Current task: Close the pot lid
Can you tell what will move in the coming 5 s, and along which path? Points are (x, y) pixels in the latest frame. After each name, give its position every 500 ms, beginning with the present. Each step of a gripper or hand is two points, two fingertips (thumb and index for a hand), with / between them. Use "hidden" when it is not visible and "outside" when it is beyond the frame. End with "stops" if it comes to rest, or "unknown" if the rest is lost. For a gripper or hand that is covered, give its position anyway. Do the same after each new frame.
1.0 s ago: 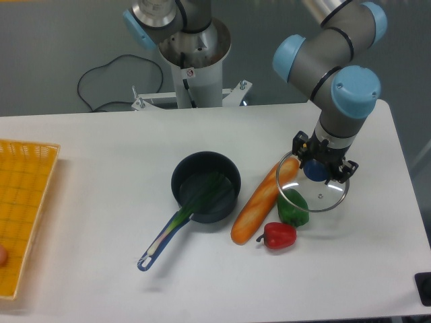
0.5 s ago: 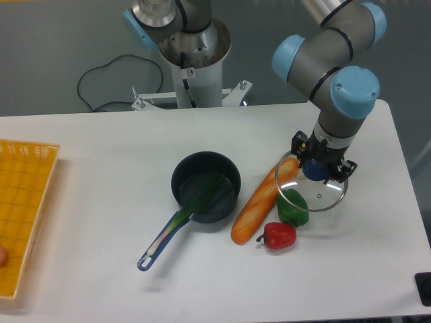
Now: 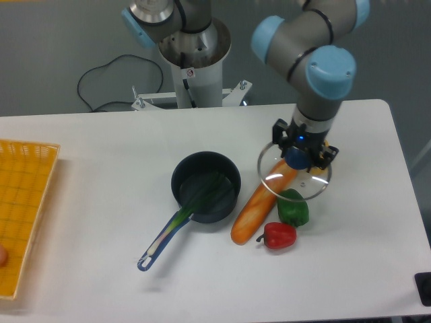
glass pot lid with blue knob: (294, 170) (263, 169) (242, 167) (234, 163) (222, 172) (211, 173) (208, 176) (205, 179) stops
gripper: (306, 167)/(289, 158) (269, 166)/(251, 158) (249, 163)/(231, 155) (243, 158)/(225, 151) (232, 169)/(214, 162) (221, 169)/(204, 162) (214, 172)/(197, 165) (213, 176)/(196, 168) (215, 177)/(197, 170) (213, 179)/(195, 171) (216, 180)/(192, 170)

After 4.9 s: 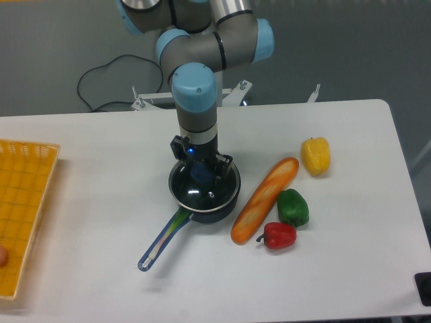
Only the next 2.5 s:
human hand: outside outside outside outside (116, 277)/(114, 268) (160, 252)/(166, 249)
gripper: (215, 179)/(192, 170) (217, 180)/(191, 169) (222, 180)/(190, 167) (239, 172)/(204, 161) (286, 168)/(247, 161) (343, 168)/(305, 156)

